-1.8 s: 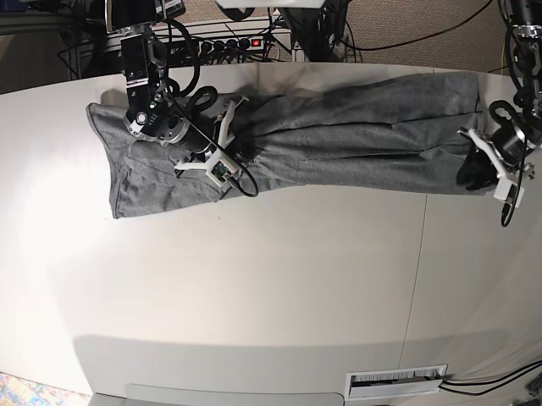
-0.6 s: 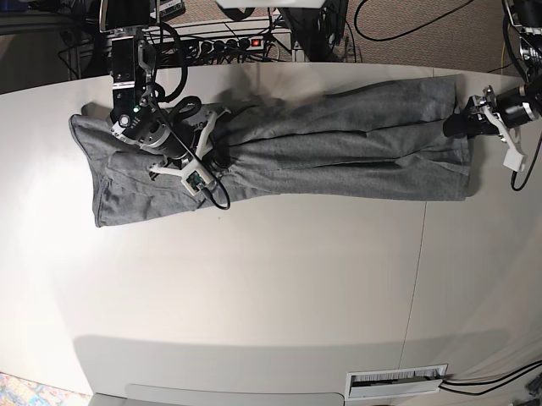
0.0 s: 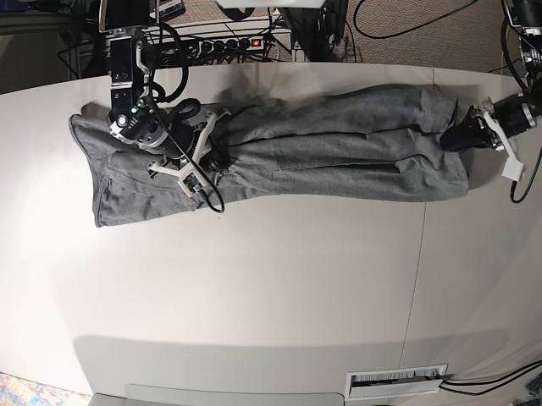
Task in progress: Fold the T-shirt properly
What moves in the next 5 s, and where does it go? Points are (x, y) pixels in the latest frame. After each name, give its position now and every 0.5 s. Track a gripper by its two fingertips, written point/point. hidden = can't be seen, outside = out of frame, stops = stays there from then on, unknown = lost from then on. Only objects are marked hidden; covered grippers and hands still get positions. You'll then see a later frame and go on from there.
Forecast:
gray T-shirt: (269, 155) (255, 157) (236, 158) (220, 157) (220, 154) (223, 155) (246, 159) (269, 160) (274, 150) (276, 144) (278, 143)
robot's left gripper: (445, 151)/(443, 151) (400, 170)/(399, 169) (331, 166)/(330, 165) (275, 148)/(273, 146) (287, 161)/(275, 148) (316, 165)/(316, 164) (343, 165)/(343, 165) (376, 164)/(375, 164) (378, 137)/(377, 136) (384, 132)/(384, 131) (384, 132)/(384, 132)
robot's right gripper: (219, 155)/(218, 155) (221, 154)/(221, 154) (221, 154)/(221, 154) (221, 154)/(221, 154) (221, 154)/(221, 154) (220, 157)/(220, 157) (132, 165)/(121, 170) (105, 166)/(88, 172) (125, 162)/(108, 169) (146, 177)/(132, 179) (175, 168)/(164, 169)

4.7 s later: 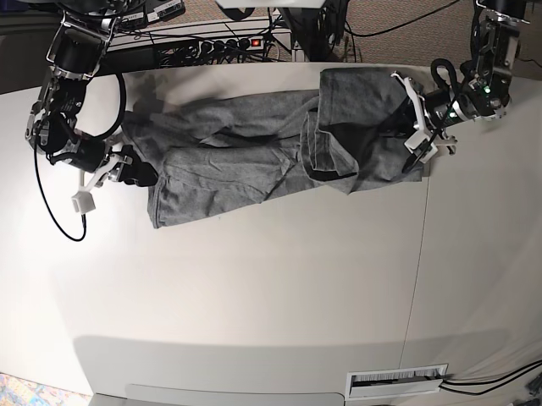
gray T-shirt: (276, 144) (280, 142) (278, 142) (277, 142) (277, 142) (278, 142) (279, 142) (286, 140) (282, 146) (302, 145) (331, 153)
robot's left gripper: (384, 132)/(384, 132) (384, 132)/(384, 132) (384, 132)/(384, 132) (385, 133)/(384, 132) (385, 133)/(384, 132) (384, 133)/(384, 132) (384, 133)/(384, 132) (384, 133)/(384, 132) (379, 131)/(379, 130) (373, 130)/(372, 130) (378, 163)/(378, 162)
robot's right gripper: (156, 172)/(145, 172) (189, 164)/(177, 167) (160, 160)/(147, 164) (150, 165)/(137, 169) (153, 155)/(141, 159) (167, 157)/(155, 160) (184, 156)/(173, 160) (215, 143)/(205, 148) (175, 176)/(172, 178) (232, 172)/(230, 174) (309, 160)/(307, 163)

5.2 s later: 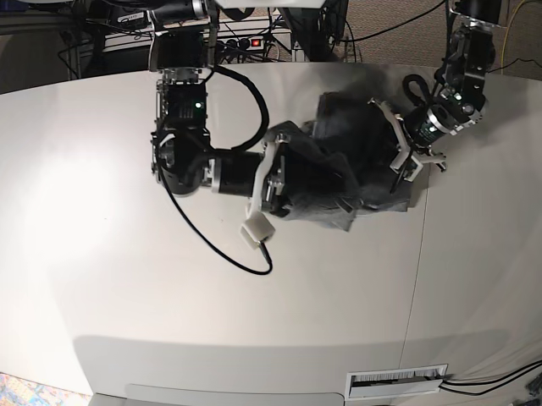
gray T-shirt: (340, 161) (343, 161) (346, 161) (349, 161) (351, 161) (353, 164) (357, 165) (358, 166) (359, 167) (361, 170) (361, 171)
robot's left gripper: (370, 165)/(370, 165) (373, 186)/(373, 185) (421, 156)/(421, 156) (385, 139)/(385, 139) (374, 136)/(374, 135) (380, 137)/(380, 136) (406, 165)/(405, 164) (411, 164)/(410, 163) (368, 147)/(353, 136) (392, 168)/(374, 161) (392, 171)/(371, 164)
robot's right gripper: (335, 171)/(333, 174) (345, 163)/(343, 167) (347, 175)/(345, 179) (361, 172)/(358, 176) (376, 139)/(367, 157) (382, 172)/(373, 191) (337, 213)/(324, 229) (298, 224)/(283, 236) (311, 213)/(297, 227) (306, 214)/(292, 227) (306, 214)/(292, 228)

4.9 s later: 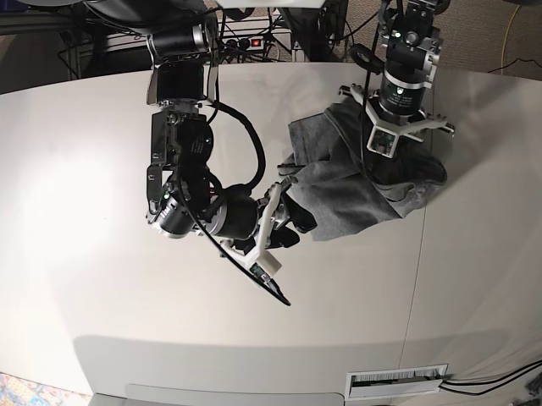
gray T-shirt: (361, 171) (361, 171) (361, 171) (361, 171) (365, 171) (368, 171) (383, 168) (400, 166) stops
robot's left gripper: (394, 163)/(376, 156) (375, 169)/(353, 162) (387, 172)/(364, 171) (378, 156)/(356, 156) (381, 145)/(379, 144) (423, 158)/(421, 158) (473, 174)/(466, 174) (465, 171)/(445, 169) (348, 140)/(334, 125) (356, 157)/(347, 143) (348, 155)/(346, 151)
robot's right gripper: (306, 214)/(292, 228) (306, 214)/(292, 228) (307, 214)/(292, 228) (307, 216)/(293, 230) (307, 216)/(293, 230) (291, 214)/(277, 227) (293, 190)/(279, 203) (295, 200)/(281, 213) (289, 200)/(274, 213) stops

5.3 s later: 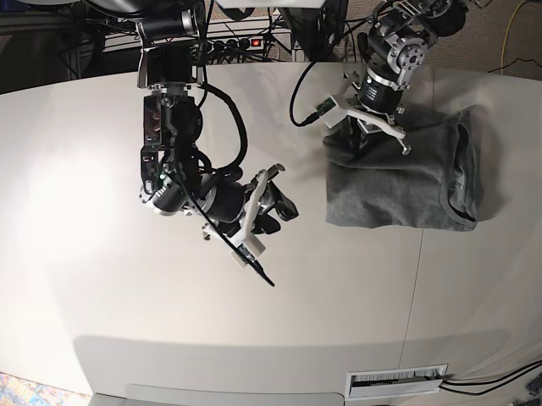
gray T-shirt: (401, 167) (395, 162) (395, 162) (397, 161) (401, 159) (401, 159) (401, 159) (401, 159) (401, 159) (394, 145) (400, 145)
robot's left gripper: (355, 158)/(354, 157) (343, 129)/(342, 127) (349, 117)/(349, 116) (362, 113)/(362, 111) (347, 120)/(339, 110) (341, 131)/(332, 120) (332, 122)/(327, 112) (333, 132)/(328, 122) (336, 132)/(336, 131) (329, 100)/(328, 100) (355, 99)/(354, 98)
robot's right gripper: (289, 203)/(275, 216) (333, 208)/(332, 209) (337, 187)/(336, 187) (345, 189)/(344, 190) (349, 189)/(348, 189) (351, 184)/(351, 185) (351, 185)/(351, 185) (351, 185)/(351, 185) (351, 185)/(351, 185) (346, 186)/(346, 186) (341, 190)/(340, 190)

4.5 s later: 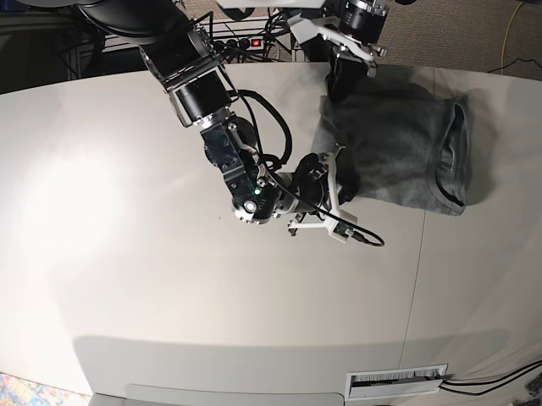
gray T-shirt: (394, 145) (400, 145) (403, 145) (404, 145) (403, 145) (403, 145) (398, 157) (390, 171) stops
robot's left gripper: (329, 100)/(328, 100) (355, 99)/(354, 98) (362, 95)/(361, 95) (365, 95)/(364, 94) (382, 79)/(382, 78) (378, 78)/(377, 78) (398, 108)/(395, 104) (444, 148)/(441, 144) (465, 170)/(464, 169) (421, 179)/(420, 178) (367, 148)/(365, 147)
robot's right gripper: (346, 186)/(346, 186) (341, 190)/(340, 190) (361, 176)/(361, 176) (356, 133)/(356, 134) (334, 145)/(334, 146) (335, 148)/(335, 148) (332, 133)/(332, 134) (335, 121)/(334, 122) (313, 170)/(313, 171) (256, 202)/(256, 203) (235, 203)/(235, 203)

